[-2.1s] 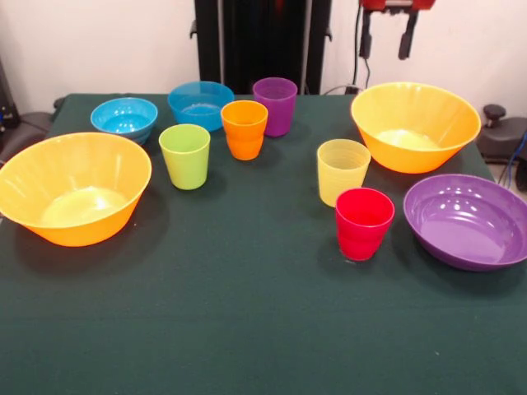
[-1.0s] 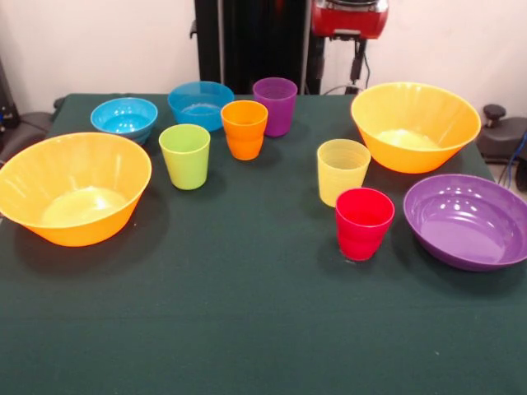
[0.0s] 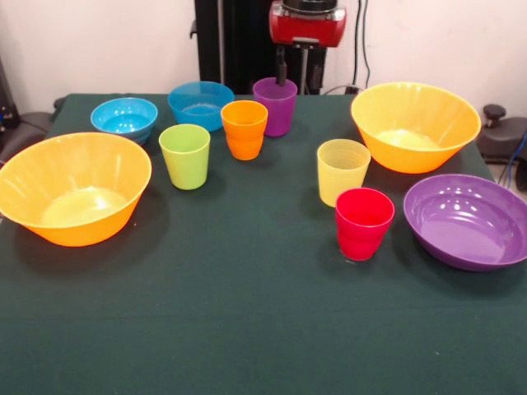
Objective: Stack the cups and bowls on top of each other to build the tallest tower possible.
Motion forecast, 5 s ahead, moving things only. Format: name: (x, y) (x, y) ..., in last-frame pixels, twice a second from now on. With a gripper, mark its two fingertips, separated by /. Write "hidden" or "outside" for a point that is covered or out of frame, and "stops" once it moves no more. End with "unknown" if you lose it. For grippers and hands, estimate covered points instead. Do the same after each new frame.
gripper: (314, 89)/(287, 87) (301, 90)/(274, 89) (301, 93)/(274, 92) (300, 101)/(274, 101) (292, 101)/(267, 101) (281, 100)/(255, 99) (281, 106)/(256, 105) (286, 114)/(262, 113) (284, 115)/(260, 115) (283, 114)/(259, 114) (280, 114)/(256, 113)

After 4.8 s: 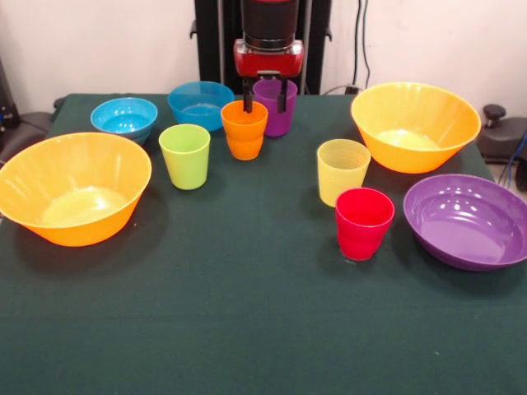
orange cup: (245, 129) (245, 129) (247, 124) (243, 117) (239, 117) (233, 119) (229, 122) (229, 119) (219, 107) (208, 97) (203, 88)
purple cup: (275, 106) (275, 105) (275, 103) (274, 99) (282, 96) (278, 95) stops
translucent blue bowl: (201, 106) (201, 106) (201, 106) (200, 106) (193, 103) (188, 101) stops
gripper: (281, 113)/(257, 113) (280, 115)/(256, 115) (283, 119)/(260, 119) (281, 120)/(258, 120) (265, 119)/(263, 119) (256, 119)/(256, 119) (252, 121)/(252, 121) (255, 118)/(255, 118) (245, 106)/(245, 106) (234, 96)/(234, 96) (231, 89)/(231, 89)

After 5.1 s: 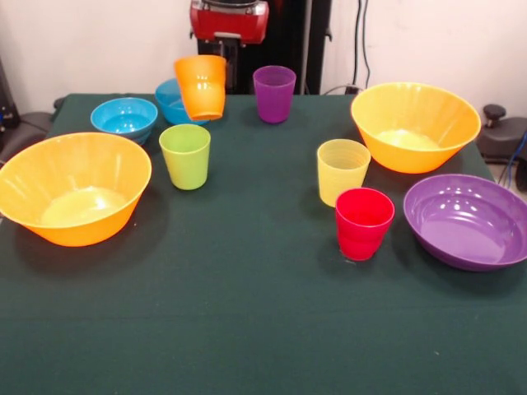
orange cup: (202, 86) (194, 85) (197, 89) (201, 92) (201, 93) (199, 97) (201, 107) (191, 96) (173, 83) (154, 78) (156, 80)
green cup: (185, 156) (185, 156) (185, 156) (185, 156) (185, 156) (189, 155) (195, 151) (192, 150) (186, 154) stops
gripper: (230, 87)/(230, 87) (223, 85)/(223, 85) (224, 89)/(224, 89) (230, 93)/(230, 93) (228, 93)/(228, 93) (226, 95)/(226, 95) (228, 107)/(228, 107) (223, 102)/(223, 102) (196, 80)/(196, 80) (182, 79)/(182, 79) (184, 81)/(184, 81)

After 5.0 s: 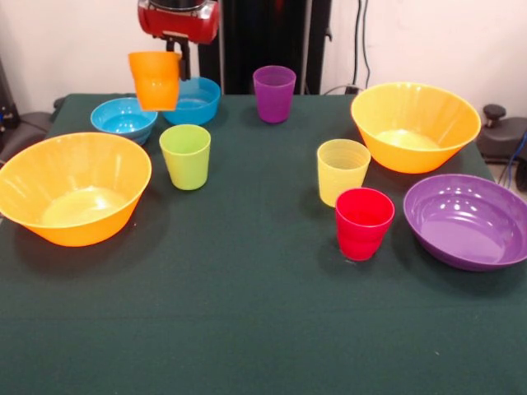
orange cup: (156, 80) (166, 81) (175, 82) (183, 84) (184, 93) (186, 105) (187, 113) (205, 136) (249, 171) stops
green cup: (185, 156) (185, 156) (185, 156) (185, 156) (185, 156) (185, 156) (185, 156) (201, 163) (226, 173) stops
gripper: (185, 81)/(185, 81) (195, 82)/(195, 82) (204, 83)/(204, 83) (211, 84)/(211, 84) (213, 94)/(213, 94) (214, 106)/(214, 106) (216, 114)/(216, 114) (230, 117)/(203, 113) (227, 114)/(199, 111) (220, 110)/(191, 106) (218, 109)/(189, 105)

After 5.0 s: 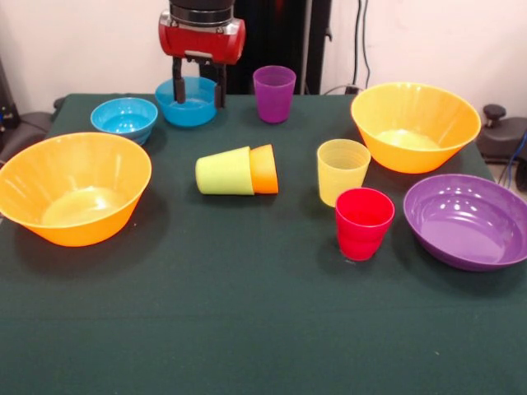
gripper: (218, 109)/(189, 105) (217, 120)/(189, 116) (206, 136)/(180, 131) (206, 137)/(179, 133) (199, 135)/(172, 130) (160, 121)/(133, 115) (130, 113)/(103, 107) (135, 116)/(108, 111) (138, 117)/(110, 112) (144, 126)/(117, 121) (148, 157)/(122, 152)

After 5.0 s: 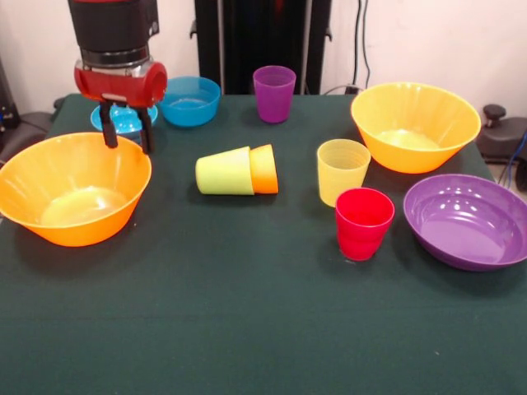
gripper: (148, 157)/(122, 152) (157, 176)/(131, 171) (167, 189)/(141, 185) (175, 196)/(149, 193) (177, 204)/(151, 200) (175, 204)/(149, 201) (166, 200)/(139, 196) (158, 196)/(130, 192) (158, 196)/(130, 192) (164, 199)/(137, 195) (163, 199)/(136, 194)

